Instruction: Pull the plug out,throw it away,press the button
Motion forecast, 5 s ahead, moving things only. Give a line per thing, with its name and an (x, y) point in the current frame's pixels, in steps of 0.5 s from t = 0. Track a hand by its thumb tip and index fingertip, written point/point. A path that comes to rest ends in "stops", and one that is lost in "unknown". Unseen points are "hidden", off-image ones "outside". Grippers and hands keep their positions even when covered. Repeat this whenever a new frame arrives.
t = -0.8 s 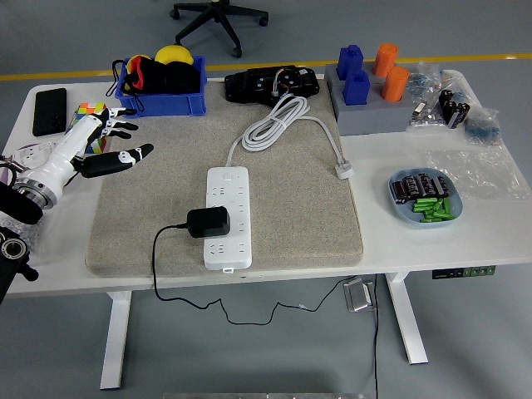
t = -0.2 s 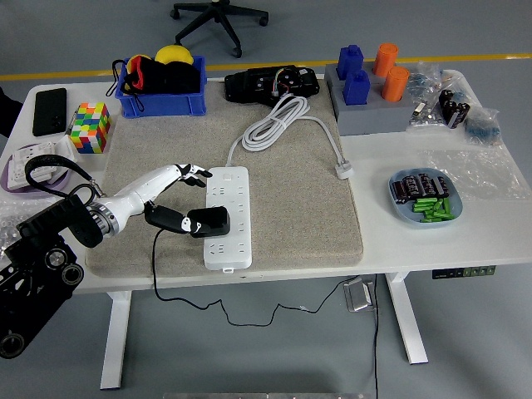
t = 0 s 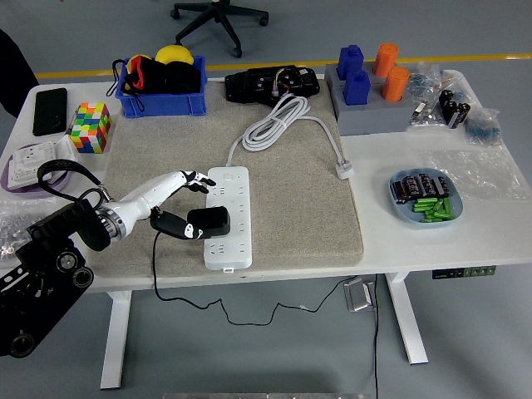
black power adapter plug: (209, 222) (208, 223) (209, 221) (189, 199) (168, 192) (160, 202) stops
white and black robot hand: (209, 235)/(214, 184) (211, 238)/(219, 199) (215, 235)/(222, 202) (197, 211)/(199, 180) (175, 202)/(174, 174) (167, 211)/(167, 178) (178, 205)/(181, 157) (208, 182)/(212, 132) (216, 176)/(228, 158) (216, 179)/(230, 171) (216, 183)/(229, 176)
human hand: outside (170, 127)/(217, 127) (189, 157)/(235, 162) (203, 180)/(248, 185) (214, 169)/(246, 175) (225, 156)/(240, 166) (226, 155)/(234, 165) stops

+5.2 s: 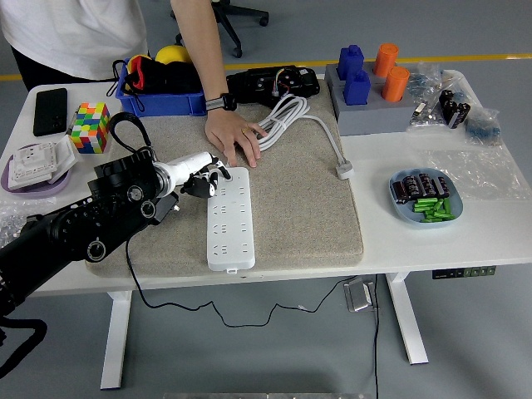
white and black robot hand: (215, 185)/(229, 178) (216, 175)/(229, 167) (188, 128)/(204, 115) (146, 123)/(147, 97) (130, 127)/(110, 101) (117, 126)/(87, 102) (111, 124)/(80, 100) (111, 124)/(80, 100) (111, 123)/(79, 98) stops
human hand: (225, 155)/(234, 165) (225, 155)/(234, 165) (223, 122)/(230, 139) (94, 18)/(99, 26) outside outside outside outside outside outside outside

